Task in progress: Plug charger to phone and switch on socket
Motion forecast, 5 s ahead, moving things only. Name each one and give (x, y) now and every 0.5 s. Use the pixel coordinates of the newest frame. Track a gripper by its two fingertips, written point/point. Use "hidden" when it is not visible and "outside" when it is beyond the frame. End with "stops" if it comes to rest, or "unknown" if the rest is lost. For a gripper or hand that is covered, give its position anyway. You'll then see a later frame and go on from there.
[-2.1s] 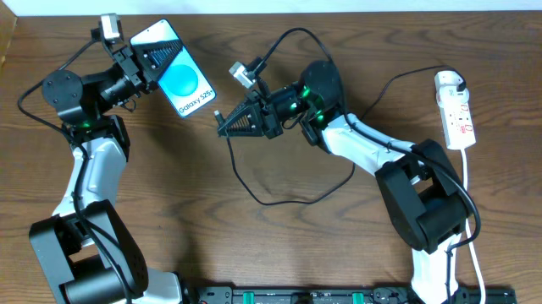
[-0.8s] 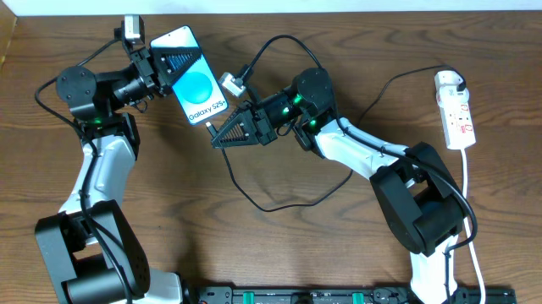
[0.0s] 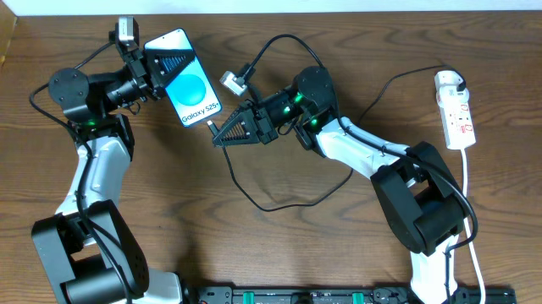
Galaxy smartphone with blue screen: (183, 78) (186, 78) (190, 78) (189, 77) (189, 78) (195, 79) (180, 84) (171, 87) (176, 90) (202, 107) (226, 127)
black charger cable: (339, 186) (339, 186) (339, 186) (339, 186) (338, 186) (338, 186) (333, 183) (329, 181) (332, 181) (345, 183) (363, 188)
robot's left gripper: (192, 54)/(191, 54) (195, 54)/(195, 54) (199, 55)/(199, 54) (199, 54)/(199, 54) (201, 56)/(201, 55) (208, 58)/(208, 57) (199, 65)/(199, 65) (183, 65)/(183, 64) (183, 65)/(183, 64) (210, 79)/(210, 79) (233, 112)/(233, 111)
robot's right gripper: (216, 142)/(216, 142) (215, 141)/(215, 141) (216, 141)/(216, 141) (214, 139)/(214, 139) (213, 139)/(213, 139) (215, 141)/(215, 141) (215, 129)/(212, 121) (245, 106)/(252, 114) (278, 117)/(297, 128) (319, 89)/(348, 98) (330, 82)/(362, 91)

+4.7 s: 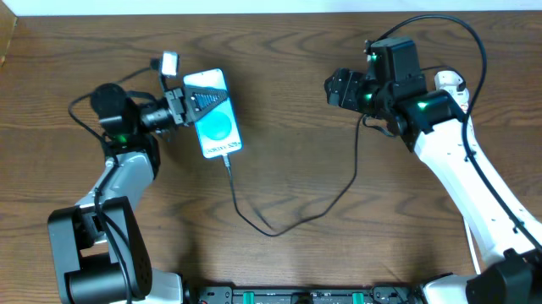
Galaxy smartphone with blue screen: (213, 113) (235, 137) (266, 150) (271, 155) (276, 159) (281, 164) (280, 166) (282, 170) (285, 175) stops
black charger cable: (350, 184) (373, 191) (382, 199) (386, 200) (390, 200) (394, 201) stops
robot's left gripper: (225, 93)/(225, 93) (242, 120)/(242, 120) (277, 135)/(278, 135) (295, 154)/(296, 154) (295, 149)/(295, 149) (291, 151)/(291, 151) (290, 154)/(291, 154) (289, 158)/(290, 158) (294, 164)/(295, 164) (294, 164)/(295, 164) (293, 164)/(302, 161)

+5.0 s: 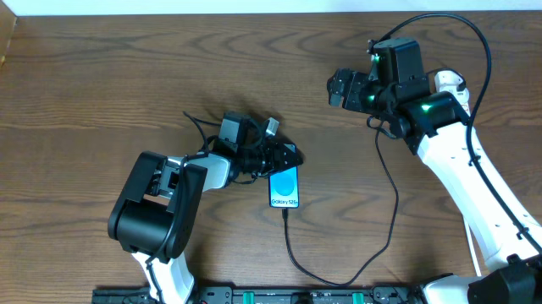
robot's left gripper: (293, 164)/(302, 161) (291, 162)/(307, 153) (287, 161)/(307, 150) (284, 161)/(305, 147) (283, 161)/(305, 146) (281, 162)/(303, 145) (280, 162)/(301, 144) (278, 163)/(299, 143) (271, 164)/(292, 144) (271, 164)/(292, 143) (243, 161)/(266, 143)

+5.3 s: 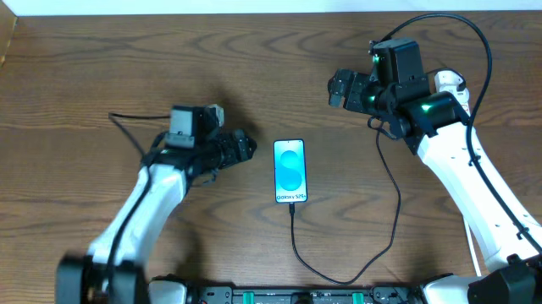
robot's left gripper: (224, 152)/(254, 144) (190, 135)/(229, 137) (180, 133)/(221, 135) (187, 135)/(226, 136) (175, 123)/(217, 126) (157, 133)/(203, 135) stops
robot's right gripper: (331, 84)/(371, 93) (331, 84)/(371, 93) (331, 84)/(371, 93) (342, 82)/(385, 87) (345, 79)/(388, 83) (345, 79)/(388, 83) (344, 82)/(388, 85) (428, 54)/(480, 61) (505, 58)/outside (470, 81)/(500, 93) (459, 90)/(485, 100)

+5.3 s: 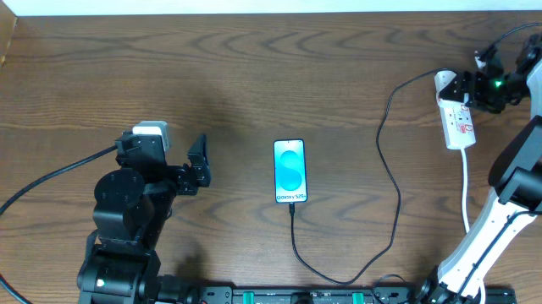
robot's right gripper: (443, 94)/(467, 102) (436, 92)/(464, 102) (441, 94)/(472, 105) (443, 86)/(472, 98) (439, 92)/(467, 104) (436, 94)/(463, 108) (447, 86)/(477, 99) (435, 93)/(464, 104) (435, 93)/(464, 104) (452, 78)/(486, 92) (499, 57)/outside

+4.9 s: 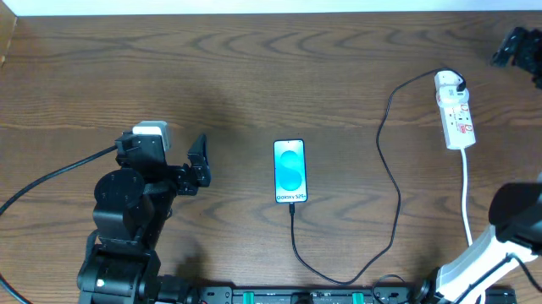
robot's left gripper: (157, 134)/(203, 136) (157, 134)/(203, 136) (157, 134)/(203, 136) (157, 136)/(203, 137) (149, 162)/(194, 162) (144, 156)/(189, 157) (150, 169)/(190, 165) (152, 173)/(192, 170) stops
robot's right gripper: (494, 60)/(538, 84) (500, 57)/outside (500, 57)/outside (500, 57)/outside (500, 57)/outside (501, 57)/outside (501, 57)/outside (501, 57)/outside (501, 57)/outside (501, 57)/outside (480, 47)/(514, 75)

